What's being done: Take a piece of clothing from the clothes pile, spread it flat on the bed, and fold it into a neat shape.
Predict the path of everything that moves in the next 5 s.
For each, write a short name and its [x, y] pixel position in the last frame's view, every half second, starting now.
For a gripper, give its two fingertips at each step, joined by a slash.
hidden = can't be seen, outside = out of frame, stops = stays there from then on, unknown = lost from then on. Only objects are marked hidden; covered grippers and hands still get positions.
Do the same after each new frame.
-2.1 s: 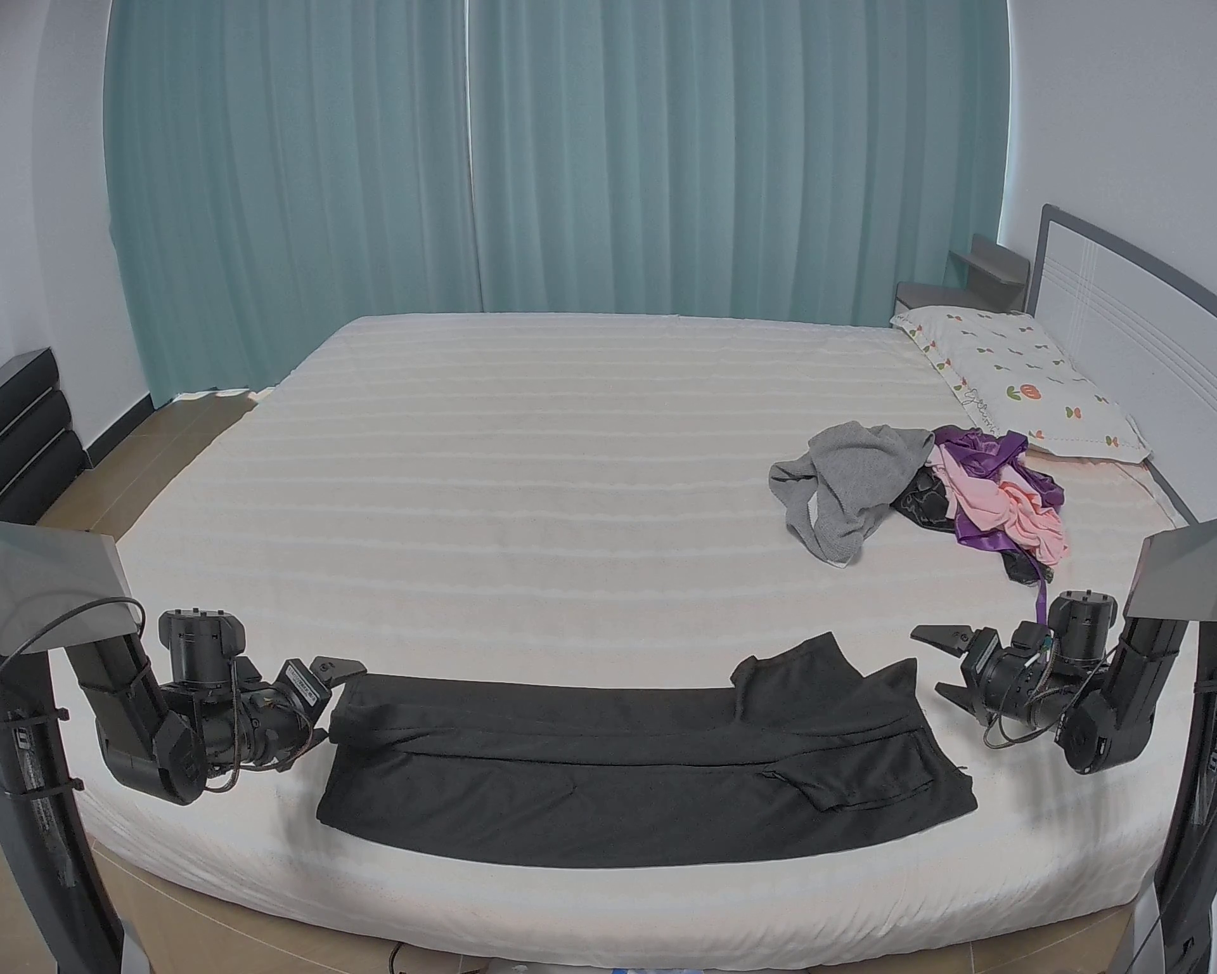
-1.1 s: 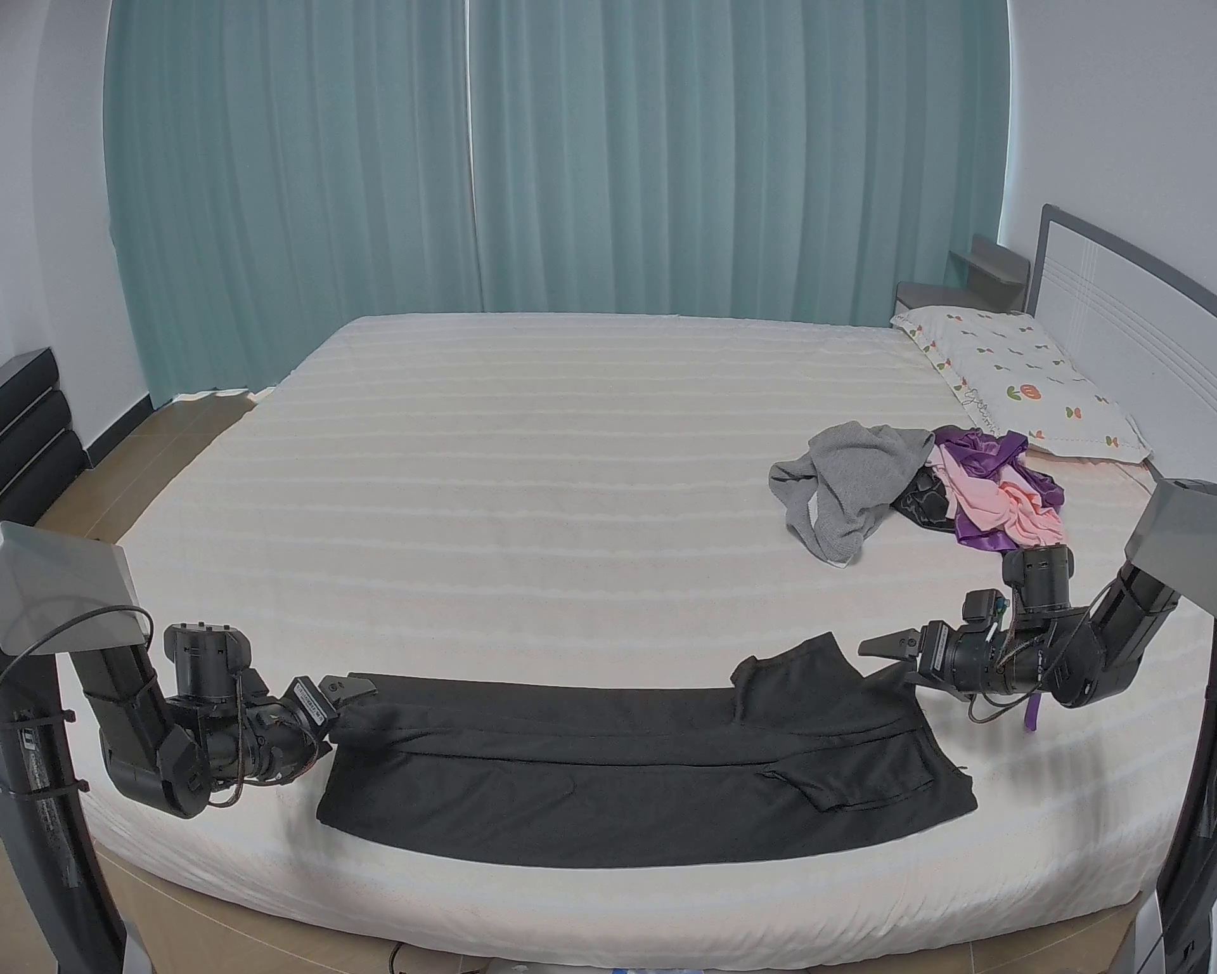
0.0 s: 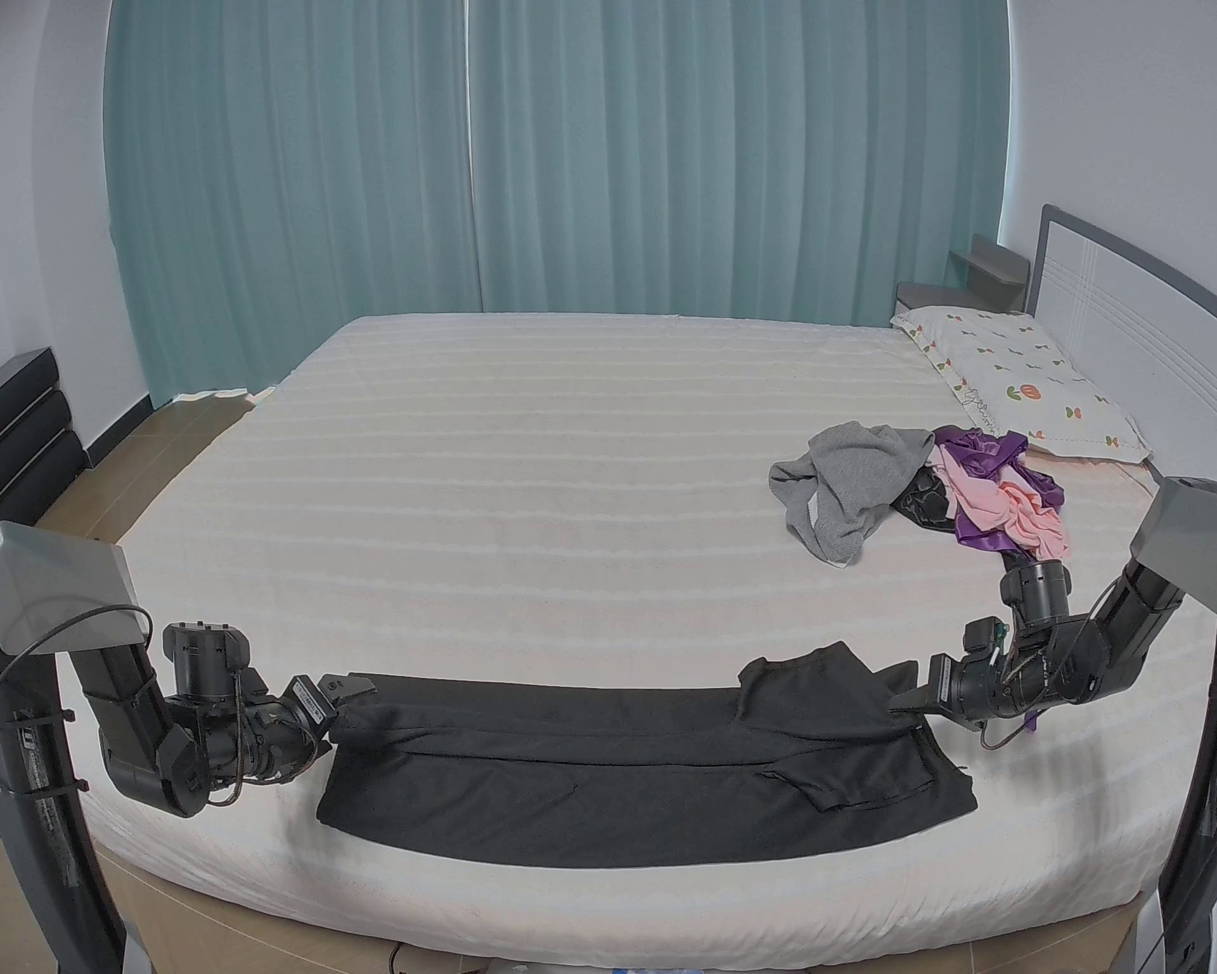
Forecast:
black dress: [658, 767] [656, 768] [654, 769] [654, 769] [654, 769] [654, 769] [654, 769] [653, 768] [648, 768] [642, 767] [595, 768]
robot's left gripper: [328, 744]/[370, 689] [328, 745]/[370, 690] [328, 746]/[371, 690] [328, 744]/[370, 689] [318, 740]/[369, 695] [330, 739]/[392, 708] [326, 745]/[394, 724] [339, 753]/[401, 734] [363, 744]/[367, 742] [327, 721]/[331, 718] [256, 701]/[260, 698]
robot's right gripper: [892, 706]/[895, 707] [909, 733]/[912, 734] [896, 720]/[943, 750] [926, 665]/[958, 704] [922, 694]/[946, 740] [919, 707]/[942, 752] [918, 711]/[942, 756] [915, 716]/[941, 759] [915, 716]/[941, 759] [922, 708]/[945, 755] [922, 707]/[945, 754]

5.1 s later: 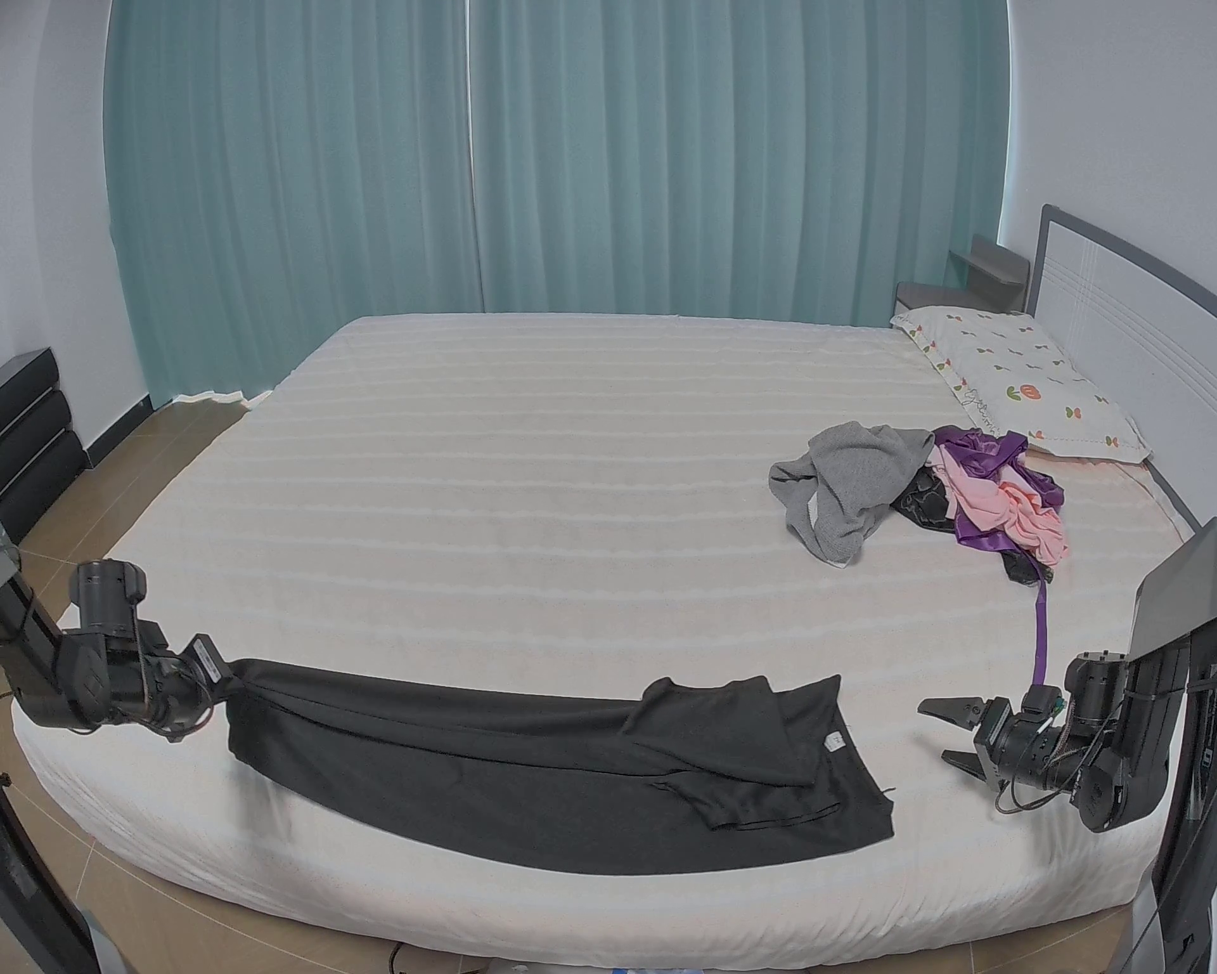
black dress: [584, 769] [543, 769] [568, 773] [604, 775] [636, 780] [652, 782] stops
robot's left gripper: [238, 692]/[242, 689] [202, 654]/[205, 650] [327, 684]/[332, 680] [499, 653]/[506, 648] [657, 698]/[665, 693] [723, 665]/[730, 660] [682, 718]/[771, 632] [519, 750]/[583, 663] [427, 783]/[464, 696] [415, 791]/[448, 705] [414, 792]/[448, 706]
robot's right gripper: [922, 707]/[945, 754] [924, 707]/[947, 754] [925, 707]/[947, 754] [925, 706]/[948, 753] [925, 705]/[948, 752] [924, 706]/[947, 753] [924, 706]/[947, 753] [923, 706]/[948, 753] [843, 723]/[901, 759] [743, 757]/[824, 772] [769, 808]/[855, 813]

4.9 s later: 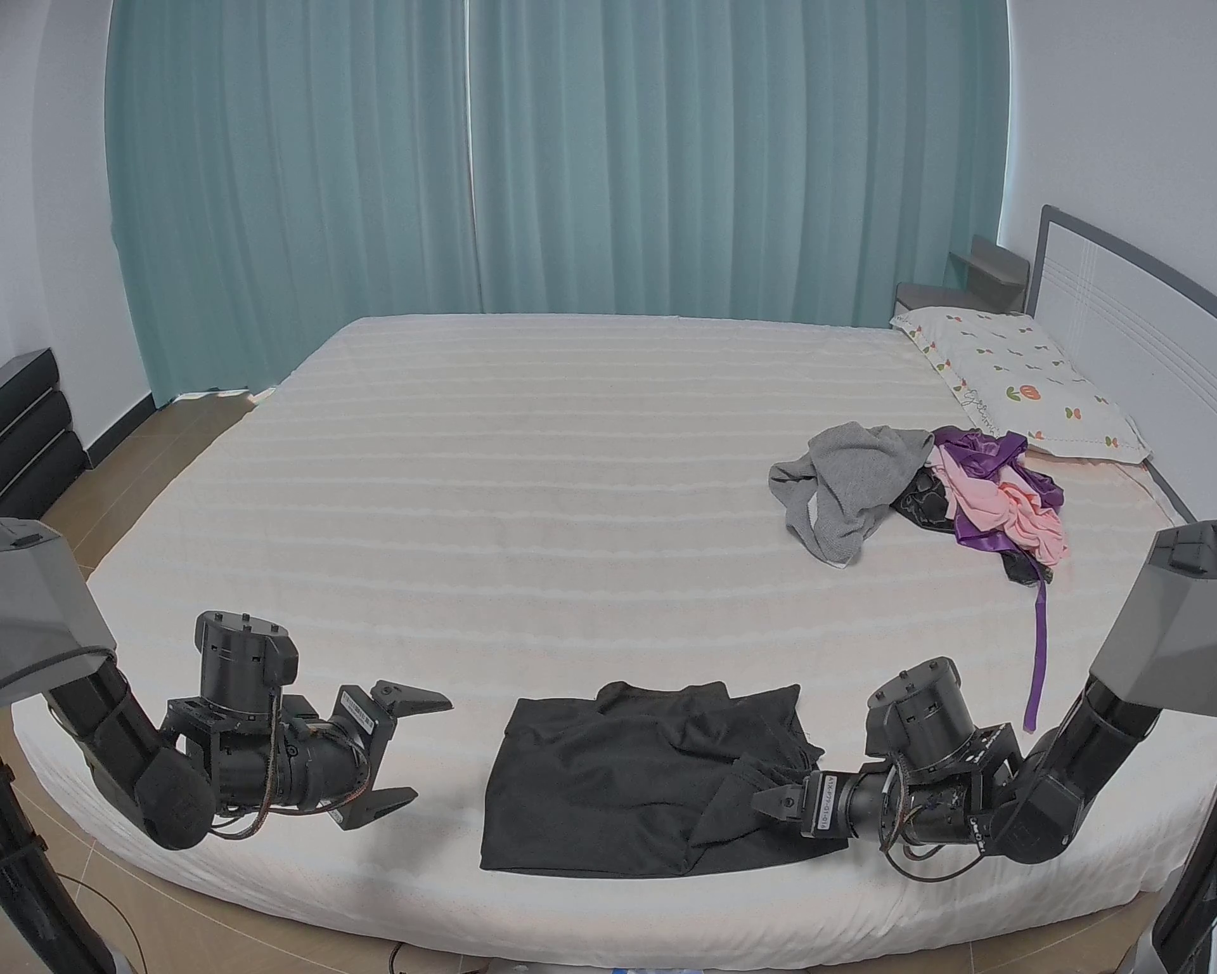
robot's right gripper: [759, 799]/[844, 805] [775, 768]/[859, 781] [728, 785]/[817, 793] [812, 827]/[896, 832] [837, 797]/[912, 812] [784, 804]/[858, 813] [759, 824]/[826, 825] [834, 835]/[838, 834] [815, 832]/[876, 828] [773, 709]/[841, 718] [728, 692]/[792, 713]

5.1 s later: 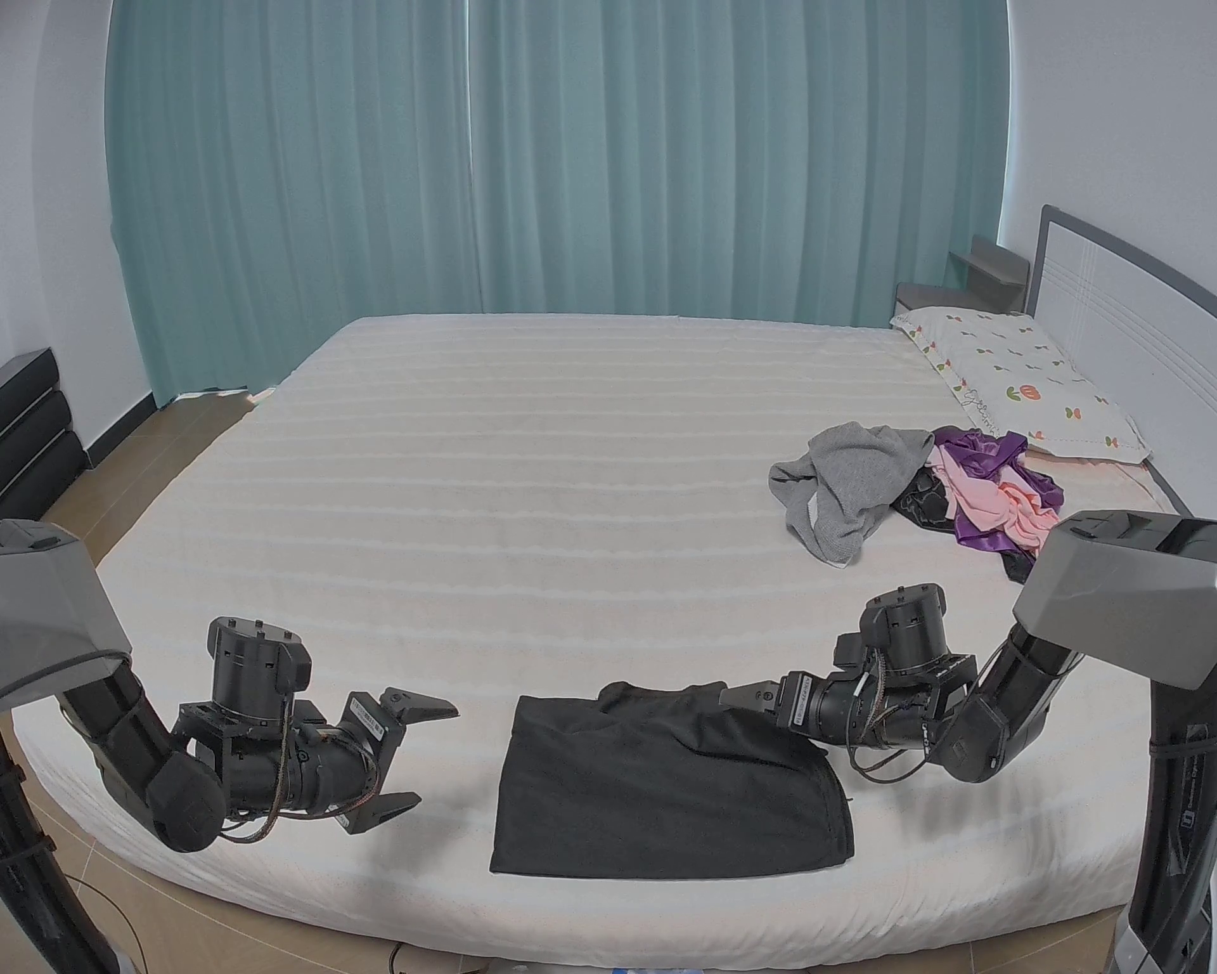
robot's right gripper: [726, 696]/[790, 718] [745, 710]/[778, 725] [803, 700]/[806, 702] [838, 709]/[841, 711] [799, 680]/[852, 717] [806, 700]/[816, 707] [823, 690]/[827, 693] [816, 737]/[873, 763] [827, 795]/[876, 802] [851, 840]/[854, 840] [864, 822]/[867, 823]

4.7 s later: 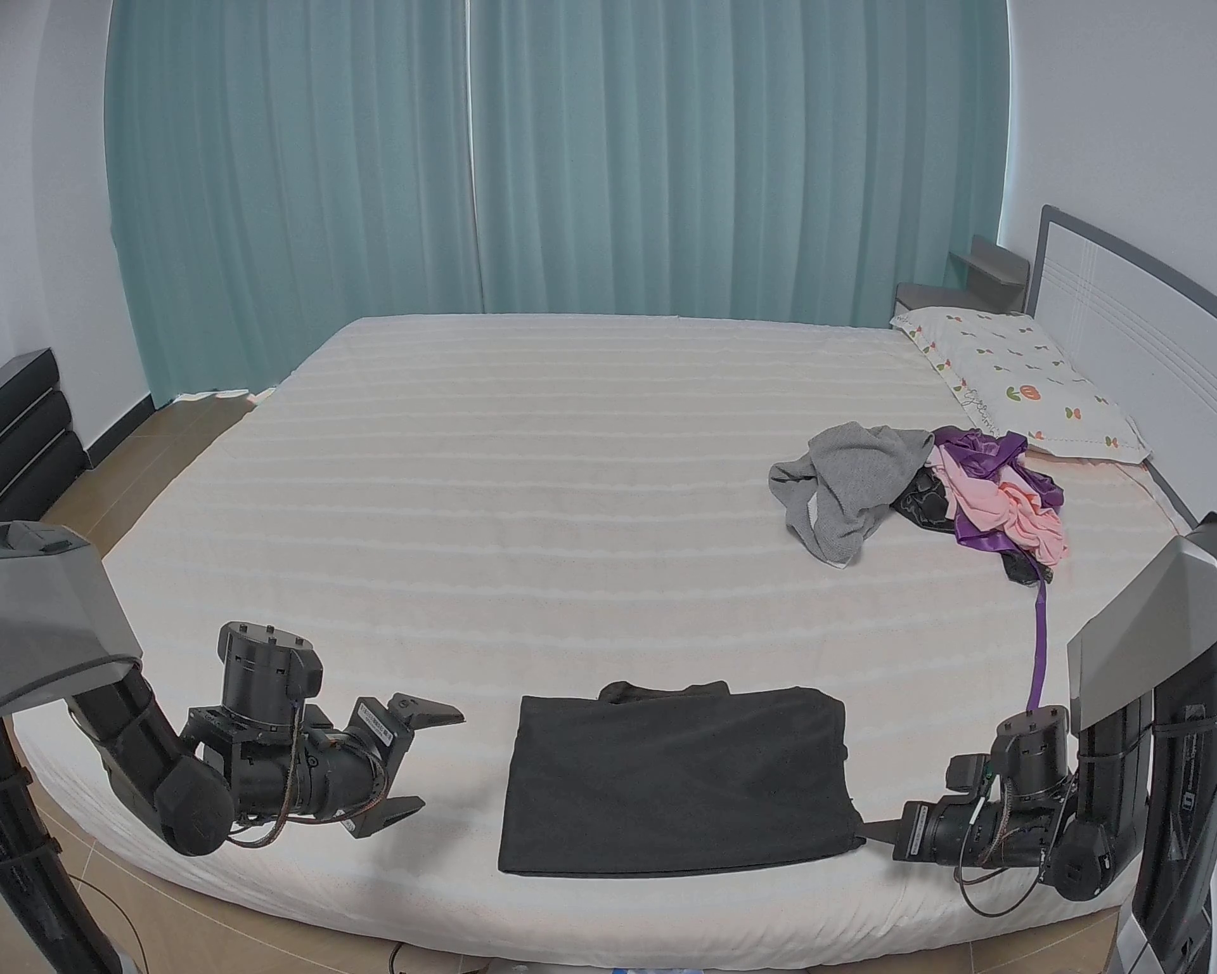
black dress: [681, 782] [681, 782] [681, 782] [681, 782] [681, 782] [681, 782] [679, 782] [677, 782] [673, 782] [654, 780] [631, 776]
robot's left gripper: [422, 802]/[460, 719] [422, 802]/[460, 719] [420, 796]/[458, 714] [454, 794]/[521, 740] [479, 779]/[552, 738] [494, 769]/[568, 732] [504, 767]/[573, 737] [533, 750]/[539, 747] [526, 745]/[532, 742] [501, 743]/[506, 740] [474, 737]/[479, 734]
robot's right gripper: [860, 831]/[863, 831] [847, 834]/[876, 837] [880, 755]/[914, 801] [915, 686]/[929, 752] stops

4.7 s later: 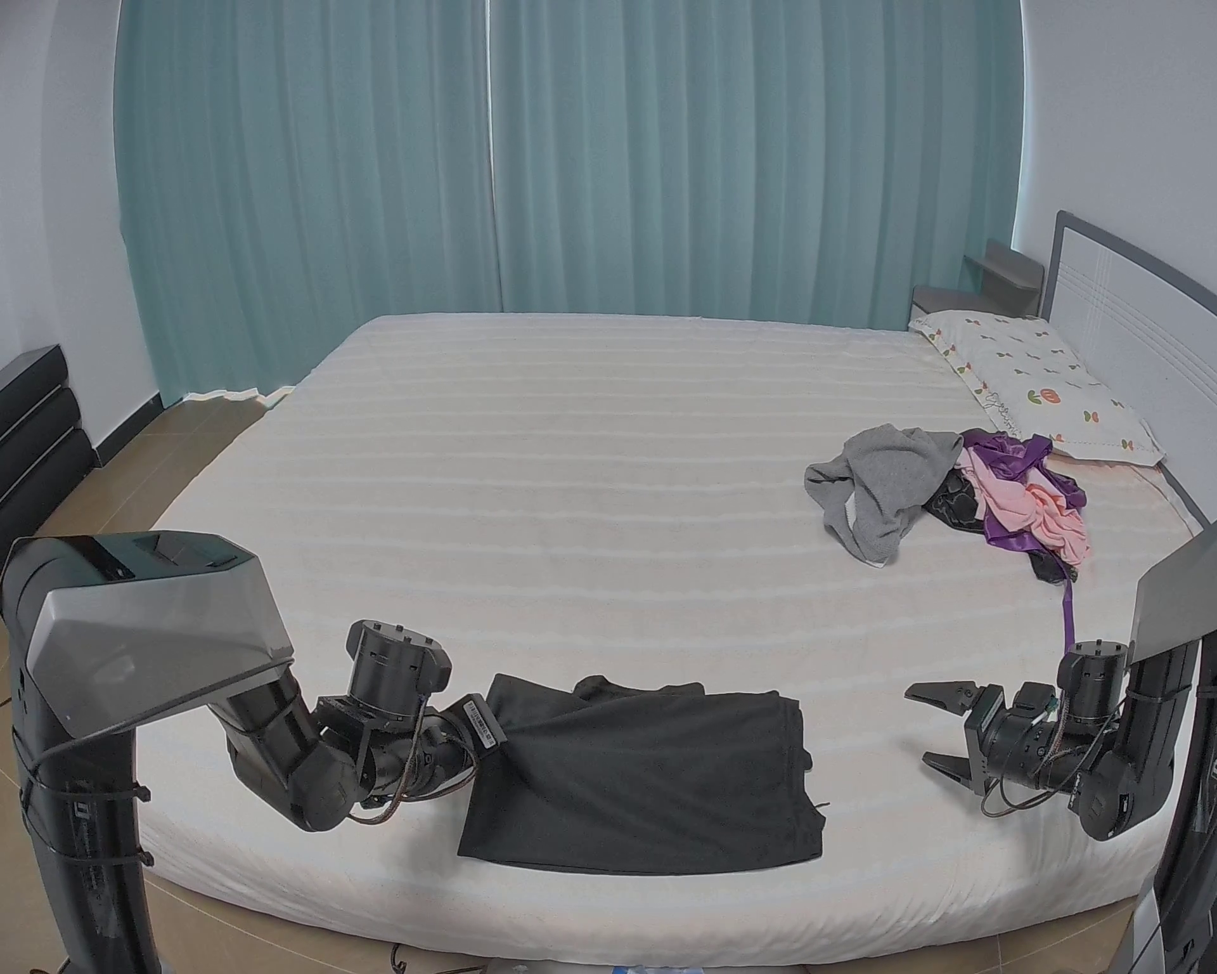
black dress: [643, 778] [623, 775] [603, 772] [604, 778] [605, 783] stops
robot's left gripper: [488, 738]/[493, 734] [465, 735]/[470, 731] [447, 727]/[452, 723] [448, 733]/[453, 729] [422, 758]/[485, 706] [373, 749]/[436, 691] [266, 739]/[334, 678] [121, 726]/[185, 671] [41, 750]/[90, 701] [2, 781]/[51, 758] outside/[38, 825]
robot's right gripper: [908, 693]/[926, 756] [908, 694]/[926, 756] [908, 694]/[926, 756] [908, 695]/[926, 757] [908, 695]/[926, 757] [909, 693]/[925, 756] [929, 680]/[945, 745] [1038, 631]/[1064, 678] [1051, 757]/[1089, 746] [1103, 910]/[1155, 834] [1184, 823]/outside

